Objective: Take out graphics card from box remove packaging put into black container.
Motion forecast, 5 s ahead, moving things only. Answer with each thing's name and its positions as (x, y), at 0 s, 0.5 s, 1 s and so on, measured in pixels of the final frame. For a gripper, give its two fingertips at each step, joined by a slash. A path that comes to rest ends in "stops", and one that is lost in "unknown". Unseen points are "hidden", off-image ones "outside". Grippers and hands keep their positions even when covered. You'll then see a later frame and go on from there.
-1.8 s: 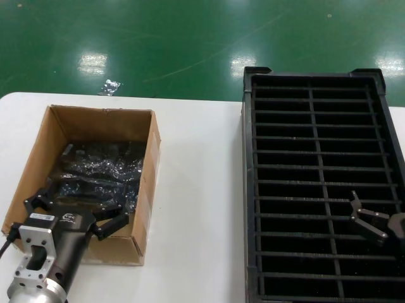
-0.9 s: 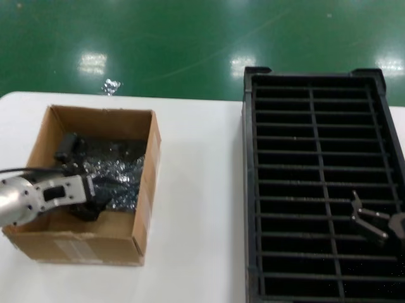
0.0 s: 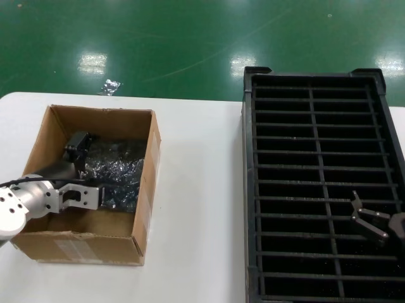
translucent anti-static bag: (103, 162) (104, 160) (104, 160) (103, 153) (99, 129) (123, 126) (138, 134) (148, 144) (157, 153) (159, 156) (158, 157)
graphics card: (98, 162) (99, 160) (99, 160) (97, 152) (91, 128) (112, 122) (125, 130) (134, 139) (144, 148) (146, 151) (146, 153)
robot's left gripper: (95, 138)/(95, 183) (96, 138)/(96, 168) (96, 149)/(95, 159) (89, 141)/(89, 145) (74, 107)/(74, 111) (88, 97)/(88, 101) (141, 131)/(141, 135) stops
robot's right gripper: (356, 193)/outside (356, 193)/outside (356, 193)/outside (356, 193)/outside (356, 193)/outside (356, 193)/outside (356, 193)/outside (322, 180)/(389, 172) (264, 157)/(324, 144) (240, 167)/(280, 150) (222, 165)/(237, 156)

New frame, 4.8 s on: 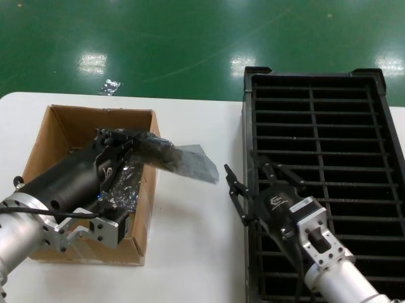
translucent anti-static bag: (159, 156) (157, 157) (155, 157) (150, 155) (147, 155) (144, 155) (146, 156) (152, 156) (155, 156) (153, 155) (150, 153)
robot's right gripper: (230, 169)/(255, 156) (212, 166)/(220, 161) (207, 178)/(210, 176) (194, 179)/(197, 177) (190, 184)/(193, 182) (177, 193)/(180, 191) (177, 197)/(180, 195) (182, 187)/(185, 185) (190, 167)/(192, 164) (182, 171)/(184, 169) (177, 167)/(182, 162)

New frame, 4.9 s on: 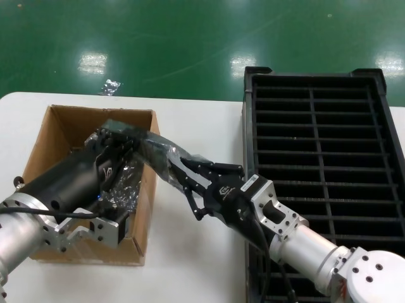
translucent anti-static bag: (151, 153) (149, 154) (146, 149) (144, 143) (149, 141) (158, 137) (162, 135) stops
graphics card: (144, 151) (144, 151) (144, 151) (157, 153) (195, 164) (249, 170) (269, 172) (282, 206) (299, 236) (312, 248) (318, 251)
robot's right gripper: (179, 166)/(183, 162) (168, 172)/(180, 161) (167, 164)/(175, 158) (179, 167)/(186, 162) (233, 190)/(239, 184) (304, 201)/(311, 195) (304, 200)/(311, 194) (325, 212)/(329, 204) (340, 247)/(341, 237) (343, 247)/(343, 237) (358, 235)/(356, 225)

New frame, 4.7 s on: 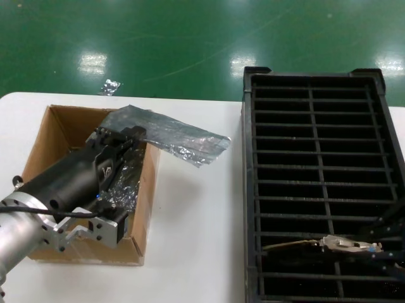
graphics card: (317, 254) (318, 250) (319, 246) (321, 243) (325, 242) (325, 249) (325, 247) (327, 252) (325, 252) (324, 252) (321, 252)
robot's right gripper: (353, 250)/(352, 240) (357, 239)/(355, 229) (353, 248)/(350, 238) (349, 236)/(346, 227) (353, 236)/(350, 227) (355, 242)/(352, 233) (356, 241)/(353, 232) (357, 246)/(354, 237) (355, 248)/(352, 239) (354, 247)/(351, 238) (352, 246)/(349, 237)

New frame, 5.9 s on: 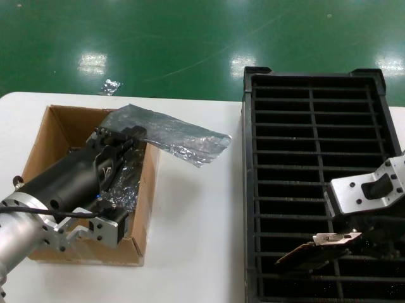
translucent anti-static bag: (162, 135) (162, 135) (162, 135) (162, 135) (162, 135) (162, 135) (162, 135) (170, 134) (184, 133) (202, 155) (214, 194)
graphics card: (316, 253) (309, 256) (302, 259) (296, 263) stops
robot's left gripper: (142, 132)/(142, 135) (142, 132)/(142, 135) (142, 132)/(142, 135) (142, 132)/(142, 135) (142, 132)/(142, 135) (142, 132)/(142, 135) (142, 132)/(142, 135) (142, 132)/(142, 135) (156, 129)/(158, 133) (178, 179)/(181, 181) (194, 200)/(198, 202)
robot's right gripper: (346, 247)/(343, 238) (341, 248)/(335, 235) (340, 259)/(327, 225) (372, 267)/(352, 210) (345, 247)/(338, 169) (324, 205)/(339, 124) (404, 137)/(395, 75) outside outside stops

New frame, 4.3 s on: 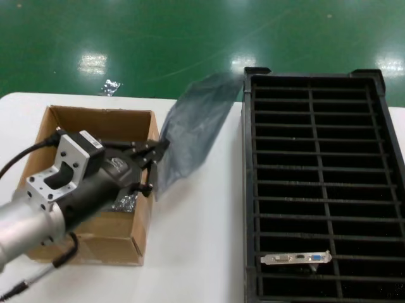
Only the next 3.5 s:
translucent anti-static bag: (193, 131) (216, 189) (211, 200) (206, 211) (203, 217) stops
robot's left gripper: (163, 146)/(166, 148) (192, 200)/(195, 202) (179, 186)/(190, 192) (89, 105)/(105, 133) (57, 88)/(82, 140) (73, 100)/(114, 153) (77, 115)/(131, 161) (71, 136)/(134, 169)
robot's right gripper: outside outside outside outside (400, 176)/outside (359, 154)/(392, 115) (341, 153)/(389, 127) (339, 164)/(397, 147)

